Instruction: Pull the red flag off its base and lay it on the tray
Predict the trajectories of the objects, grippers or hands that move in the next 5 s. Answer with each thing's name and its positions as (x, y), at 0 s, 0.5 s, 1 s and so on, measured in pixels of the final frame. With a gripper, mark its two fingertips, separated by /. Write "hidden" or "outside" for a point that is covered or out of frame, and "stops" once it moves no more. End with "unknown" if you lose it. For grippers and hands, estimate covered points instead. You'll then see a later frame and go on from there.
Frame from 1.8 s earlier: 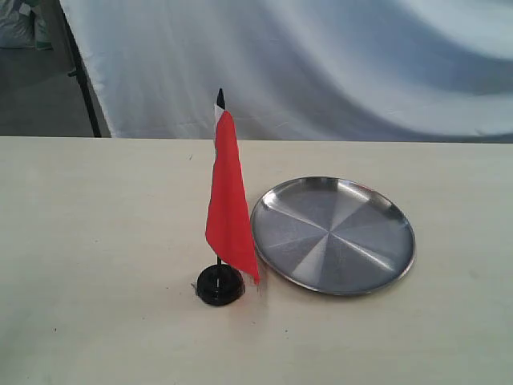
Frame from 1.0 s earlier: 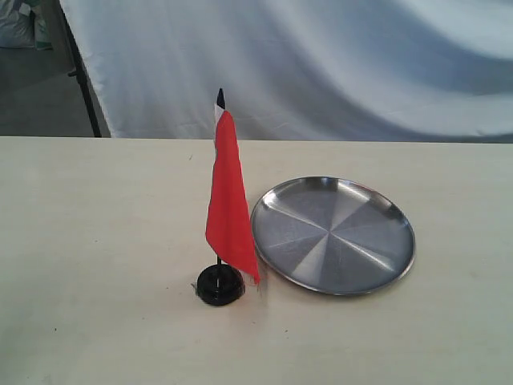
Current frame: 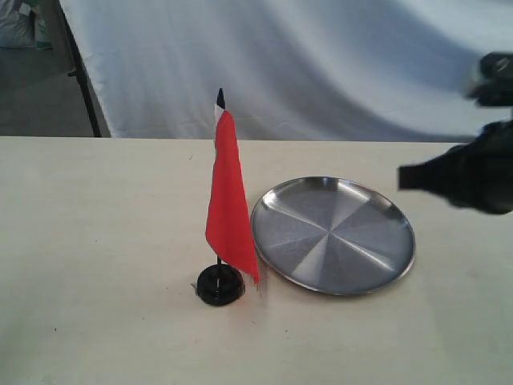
red flag on black pole: (228, 197) (225, 197) (223, 196) (224, 192) (214, 185) (211, 178) (262, 152) (326, 122) (341, 181) (337, 205) (325, 219)
black robot gripper: (399, 178)/(417, 172) (291, 251)/(317, 229) (202, 303)/(236, 271) (190, 272)/(232, 255) (207, 248)/(223, 244) (210, 239)/(220, 237) (252, 214)/(259, 210) (304, 185)/(309, 179) (321, 206)/(321, 199) (322, 225)/(320, 220) (333, 258)/(313, 226)

